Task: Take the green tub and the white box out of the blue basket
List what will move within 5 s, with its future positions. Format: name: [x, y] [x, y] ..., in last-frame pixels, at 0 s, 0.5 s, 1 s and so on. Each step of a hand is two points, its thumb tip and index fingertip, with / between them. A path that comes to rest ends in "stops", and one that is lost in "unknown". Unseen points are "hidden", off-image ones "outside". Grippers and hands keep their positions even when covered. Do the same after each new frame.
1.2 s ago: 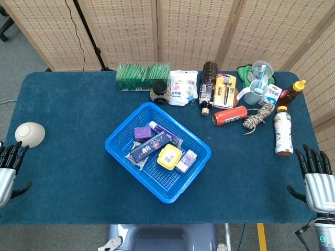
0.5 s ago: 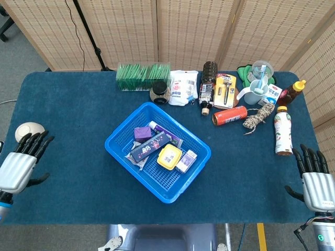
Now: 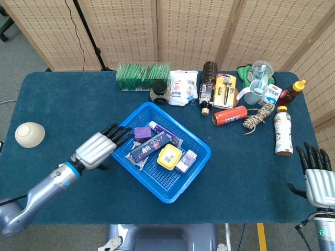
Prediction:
green tub with yellow lid: [169, 157] [169, 157] [170, 157] [173, 156] [168, 142] [131, 116] [82, 113] [79, 126] stops
left robot hand: [110, 167]/[134, 135] [146, 167]/[170, 140] [157, 171]/[180, 147] [164, 166]/[183, 146] [160, 154]/[179, 129] [127, 132]/[141, 101] [81, 128]/[89, 99] [77, 141]/[86, 112] [84, 141]/[94, 110] [117, 145]/[132, 116] [151, 159]/[171, 133]
right robot hand: [288, 184]/[297, 147] [292, 183]/[303, 145] [294, 182]/[305, 144] [295, 181]/[307, 143] [294, 182]/[306, 144] [292, 182]/[303, 145] [289, 183]/[298, 146] [287, 183]/[297, 146] [287, 183]/[297, 146] [289, 183]/[299, 145] [291, 183]/[302, 145]

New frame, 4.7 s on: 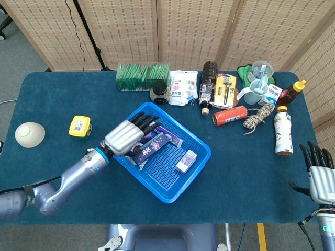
small white and lilac box: [186, 161] [186, 161] [186, 161] [187, 161] [187, 160] [185, 156] [159, 121] [98, 102] [95, 116] [102, 121] [103, 122]
left robot hand: [141, 152]/[161, 124] [159, 165]/[180, 141] [172, 173]/[193, 151] [178, 172]/[196, 152] [179, 170]/[196, 150] [177, 166]/[195, 146] [151, 137]/[169, 106] [96, 117]/[104, 87] [93, 126]/[98, 101] [100, 128]/[104, 104] [91, 125]/[96, 95]
right robot hand: [290, 183]/[300, 145] [292, 182]/[303, 145] [293, 182]/[305, 144] [293, 182]/[305, 144] [293, 182]/[305, 144] [292, 182]/[304, 144] [289, 184]/[300, 145] [284, 186]/[292, 147] stops

